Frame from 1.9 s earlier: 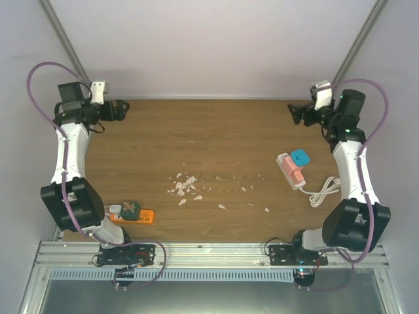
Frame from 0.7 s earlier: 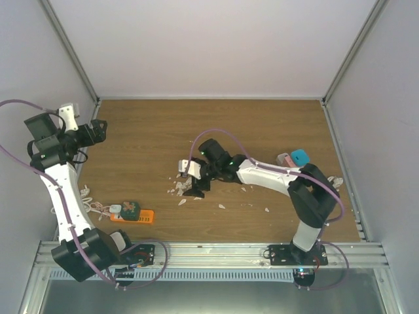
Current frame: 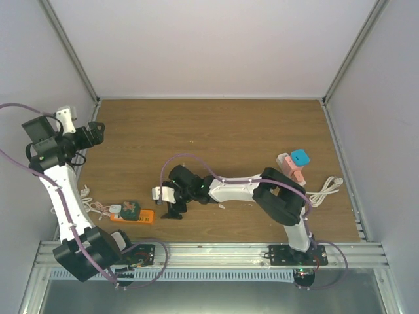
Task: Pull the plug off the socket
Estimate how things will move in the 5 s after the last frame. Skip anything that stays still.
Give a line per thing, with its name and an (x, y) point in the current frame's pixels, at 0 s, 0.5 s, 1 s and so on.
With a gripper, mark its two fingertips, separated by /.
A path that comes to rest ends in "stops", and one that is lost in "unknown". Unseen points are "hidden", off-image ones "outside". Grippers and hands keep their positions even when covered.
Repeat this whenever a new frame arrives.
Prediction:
orange power strip: (132, 217) (132, 217) (131, 216) (130, 215) (140, 208) (163, 188) (185, 175) (202, 173) (217, 177) (225, 179) (227, 180)
white charger with pink cable: (115, 209) (115, 209) (114, 209) (113, 209) (124, 200) (148, 178) (172, 164) (188, 163) (204, 169) (213, 171) (215, 171)
dark green cube adapter: (130, 211) (130, 210) (129, 209) (128, 209) (139, 201) (162, 181) (185, 167) (202, 165) (217, 169) (227, 172) (229, 173)
robot's left gripper: (79, 131)/(102, 125) (80, 137)/(103, 130) (79, 139)/(102, 131) (78, 139)/(100, 131) (79, 140)/(102, 132) (88, 138)/(111, 134) (110, 132)/(132, 134) (118, 127)/(138, 133) (128, 126)/(147, 135) (150, 134)/(164, 150) (161, 143)/(170, 163)
robot's right gripper: (162, 218)/(159, 194) (153, 223)/(151, 201) (145, 224)/(143, 205) (143, 219)/(143, 207) (151, 213)/(151, 202) (174, 191)/(176, 181) (196, 179)/(199, 169) (212, 178)/(212, 167) (230, 184)/(230, 174) (238, 185)/(237, 175) (240, 185)/(241, 164)

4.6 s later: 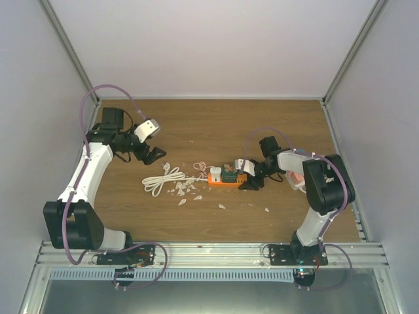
white charger with pink cable: (215, 171) (215, 171) (215, 171) (215, 171) (215, 171) (215, 171) (216, 169) (207, 154) (185, 121) (148, 117) (133, 126)
robot's left gripper: (153, 137)/(165, 154) (166, 145)/(173, 166) (196, 155)/(196, 176) (211, 158)/(210, 175) (213, 160)/(213, 174) (216, 166)/(215, 175) (216, 168)/(216, 174) (215, 162)/(215, 168) (185, 115)/(188, 120) (142, 115)/(146, 117) (128, 125)/(132, 125)
robot's right gripper: (240, 188)/(239, 175) (239, 182)/(241, 160) (234, 178)/(236, 156) (229, 181)/(230, 161) (226, 179)/(227, 163) stops

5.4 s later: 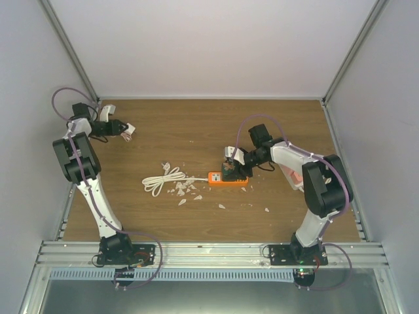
dark green cube adapter: (229, 171) (229, 171) (229, 171) (229, 171) (229, 171) (229, 171) (228, 172) (228, 172) (227, 173) (218, 165) (208, 155)
robot's left gripper: (123, 127)/(128, 127) (118, 127)/(129, 126) (112, 105)/(127, 111) (170, 129)/(177, 145) (207, 155)/(208, 174) (226, 164)/(225, 182) (229, 165)/(229, 178) (229, 165)/(228, 178) (227, 167)/(226, 181) (229, 164)/(228, 177) (210, 153)/(211, 165)
robot's right gripper: (227, 178)/(226, 165) (227, 177)/(226, 165) (229, 180)/(228, 165) (238, 183)/(239, 164) (241, 186)/(242, 169) (240, 184)/(241, 171) (238, 183)/(239, 172) stops

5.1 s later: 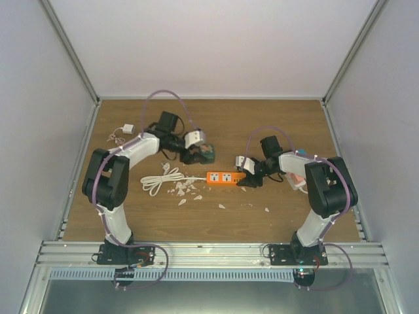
orange power strip: (226, 178) (226, 178) (226, 178) (226, 178) (226, 177) (228, 168) (231, 151) (246, 138) (269, 132) (284, 130) (285, 131)
dark green cube adapter: (206, 154) (159, 143) (114, 144) (111, 154) (114, 156) stops
robot's left gripper: (205, 148)/(207, 160) (143, 118)/(148, 129) (110, 136)/(116, 147) (106, 148)/(112, 158) (109, 148)/(116, 161) (109, 145)/(119, 161) (111, 135)/(123, 151) (111, 125)/(125, 142) (131, 107)/(144, 127) (148, 107)/(159, 128) (152, 108)/(163, 128)
robot's right gripper: (238, 184)/(239, 174) (238, 184)/(239, 174) (238, 184)/(239, 174) (238, 184)/(239, 174) (238, 184)/(239, 173) (238, 179)/(239, 168) (239, 162)/(239, 152) (258, 142)/(259, 132) (284, 137)/(287, 128) (295, 139)/(298, 128) (296, 140)/(304, 126)

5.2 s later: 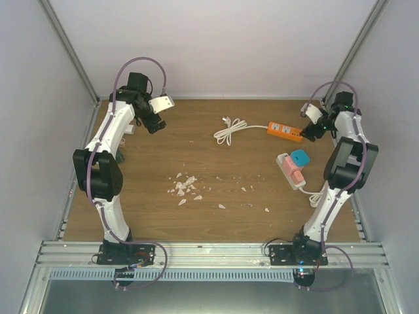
white power strip with pink adapters: (291, 171) (291, 171) (291, 171) (290, 171) (290, 171) (290, 171) (291, 171) (291, 171) (291, 171) (279, 168) (263, 165)
blue square plug: (300, 158) (300, 158) (299, 158) (296, 158) (293, 158) (296, 157) (299, 157) (300, 157) (300, 157) (287, 153) (268, 150)
robot's right gripper: (301, 135)/(311, 120) (303, 143)/(319, 135) (292, 165)/(308, 158) (285, 169)/(300, 161) (286, 169)/(300, 162) (286, 170)/(300, 163) (290, 169)/(305, 162) (290, 181)/(305, 175) (293, 183)/(303, 178) (290, 178)/(297, 172) (273, 174)/(277, 166)

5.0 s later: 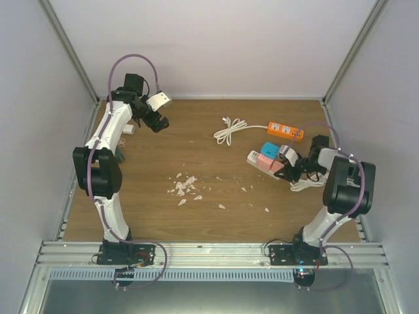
white power strip with pink adapters: (265, 165) (237, 167) (219, 172) stops
blue square plug: (270, 150) (238, 154) (218, 159) stops
robot's left gripper: (154, 110)/(168, 126) (154, 114)/(168, 128) (173, 137)/(182, 147) (194, 148)/(198, 155) (209, 154)/(211, 159) (215, 155)/(216, 158) stops
robot's right gripper: (275, 175)/(279, 166) (250, 174)/(250, 164) (232, 177)/(231, 167) (231, 178)/(229, 160) (225, 171)/(223, 153) (224, 171)/(222, 155) (223, 170)/(222, 155) (222, 170)/(222, 155) (220, 169)/(219, 157) stops

